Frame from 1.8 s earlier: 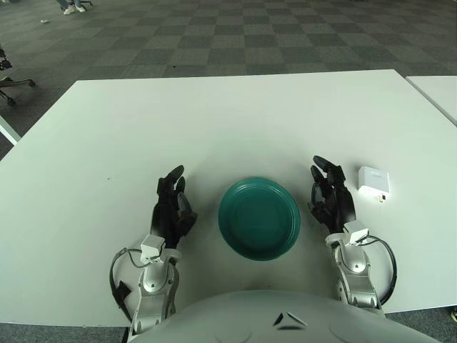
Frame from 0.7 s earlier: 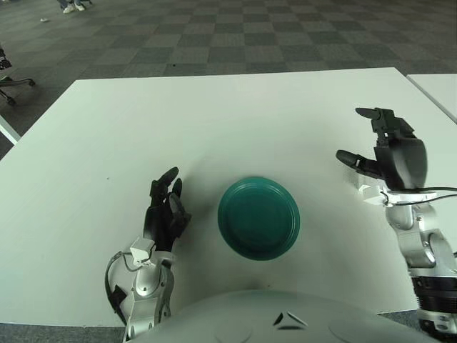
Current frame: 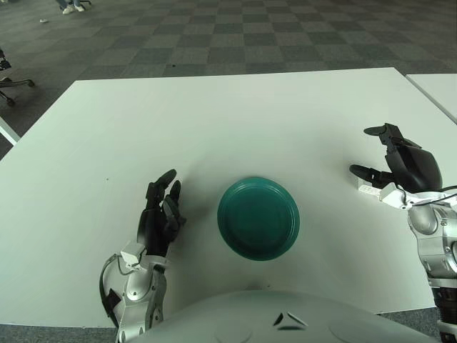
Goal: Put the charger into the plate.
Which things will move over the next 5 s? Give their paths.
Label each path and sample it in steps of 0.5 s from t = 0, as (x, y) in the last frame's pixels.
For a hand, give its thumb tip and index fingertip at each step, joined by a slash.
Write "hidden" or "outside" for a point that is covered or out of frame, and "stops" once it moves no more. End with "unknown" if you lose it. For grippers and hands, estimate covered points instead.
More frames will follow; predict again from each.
white charger: (373, 183) (373, 181) (373, 179) (373, 176) (379, 170) (384, 165) (385, 166) (386, 169) stops
left robot hand: (166, 198)/(174, 171) (162, 198)/(173, 170) (159, 198)/(171, 170) (157, 197)/(169, 169) (157, 197)/(168, 169) (157, 196)/(168, 169) (159, 195)/(169, 168) (159, 193)/(169, 166) (159, 190)/(169, 164) stops
right robot hand: (350, 168)/(364, 131) (348, 183)/(358, 146) (347, 190)/(355, 155) (347, 184)/(356, 151) (352, 180)/(361, 148) (355, 178)/(364, 146) (357, 180)/(365, 149) (360, 183)/(367, 155) (361, 182)/(368, 158) (361, 182)/(368, 158) (359, 180)/(366, 155)

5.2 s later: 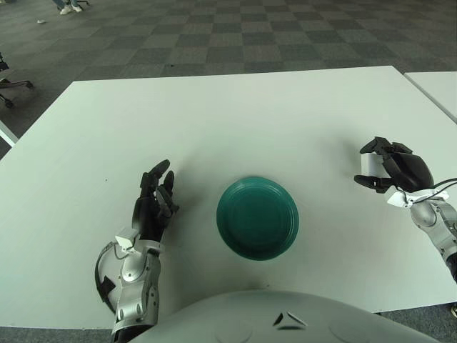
white charger: (376, 166) (347, 151) (315, 154) (282, 179) (271, 200) (274, 203) (273, 202) (269, 204) stops
left robot hand: (159, 186)/(169, 161) (159, 186)/(169, 161) (164, 188)/(172, 163) (178, 195)/(183, 167) (190, 200)/(192, 170) (194, 200)/(196, 170) (195, 201)/(197, 171) (197, 201)/(197, 170) (200, 200)/(198, 170) (201, 200)/(199, 170) (197, 202)/(196, 171)
right robot hand: (355, 178)/(360, 152) (326, 168)/(330, 135) (297, 177)/(296, 139) (272, 208)/(258, 168) (269, 231)/(246, 192) (275, 234)/(251, 197) (275, 229)/(251, 193) (273, 225)/(247, 188) (272, 224)/(242, 185) (278, 202)/(252, 162) (292, 177)/(275, 141)

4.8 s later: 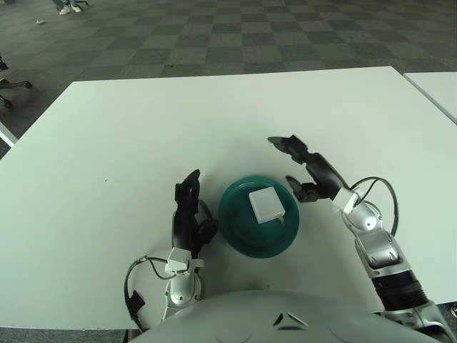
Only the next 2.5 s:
left robot hand: (201, 200)/(199, 170) (193, 204)/(192, 173) (184, 208)/(185, 177) (179, 209)/(180, 177) (174, 209)/(175, 177) (169, 209)/(170, 177)
right robot hand: (287, 177)/(268, 139) (301, 176)/(285, 144) (314, 175)/(301, 150) (315, 176)/(305, 151) (312, 179)/(306, 152) (309, 182)/(307, 153)

